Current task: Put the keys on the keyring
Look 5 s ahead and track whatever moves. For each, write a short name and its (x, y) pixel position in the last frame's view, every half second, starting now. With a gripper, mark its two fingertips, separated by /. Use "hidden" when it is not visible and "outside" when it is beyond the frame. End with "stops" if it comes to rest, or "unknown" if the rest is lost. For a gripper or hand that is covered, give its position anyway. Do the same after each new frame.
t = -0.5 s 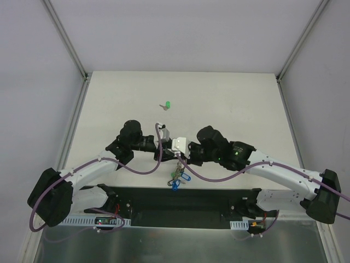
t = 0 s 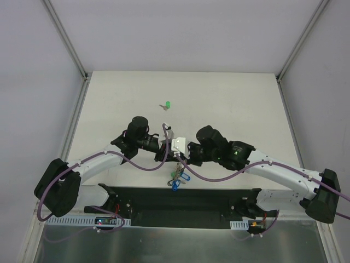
metal keyring disc with tagged keys: (178, 166) (178, 164) (177, 163) (176, 161) (176, 160) (186, 145) (208, 114) (220, 124) (226, 129) stops
robot's left gripper: (182, 156)/(181, 159) (180, 157)/(180, 157) (178, 155)/(178, 155) (175, 151)/(175, 152) (168, 145)/(170, 153) (151, 128)/(166, 140) (125, 122)/(145, 125) (113, 128)/(134, 131) (106, 130)/(128, 132) (93, 132)/(116, 131) (83, 133)/(106, 129)
robot's right gripper: (181, 158)/(181, 158) (182, 157)/(182, 157) (182, 158)/(182, 158) (179, 156)/(179, 156) (178, 153)/(178, 153) (185, 138)/(185, 138) (216, 96)/(216, 96) (220, 112)/(220, 112) (211, 139)/(216, 139) (230, 123)/(248, 125) (282, 137)/(303, 150)

